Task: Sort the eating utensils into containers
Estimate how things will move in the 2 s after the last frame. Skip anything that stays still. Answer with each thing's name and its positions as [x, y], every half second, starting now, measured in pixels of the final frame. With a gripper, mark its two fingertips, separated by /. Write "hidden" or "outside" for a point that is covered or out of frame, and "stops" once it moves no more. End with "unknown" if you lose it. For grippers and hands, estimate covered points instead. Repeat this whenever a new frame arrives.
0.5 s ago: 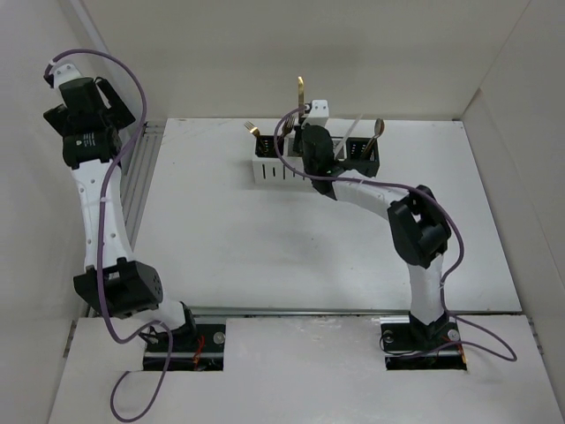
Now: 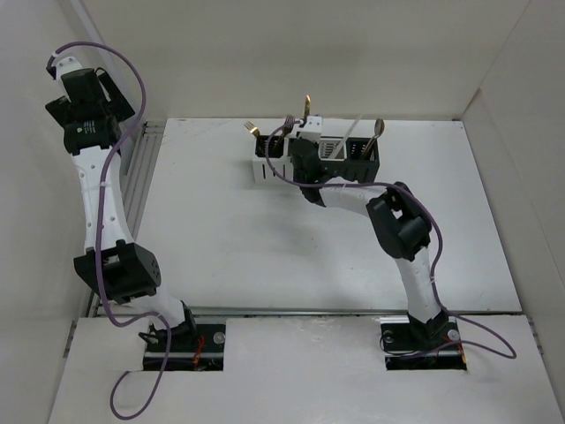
gold knife: [305, 124] hidden [309, 139] stops
left gripper: [79, 140]/[132, 113] [79, 140]/[132, 112] [71, 146]/[130, 120] [92, 166]/[145, 145] [94, 170]/[148, 147]
right gripper: [299, 142]/[306, 143] [282, 144]/[322, 147] [361, 129]/[414, 132] [441, 173]/[493, 193] [448, 173]/[496, 200]

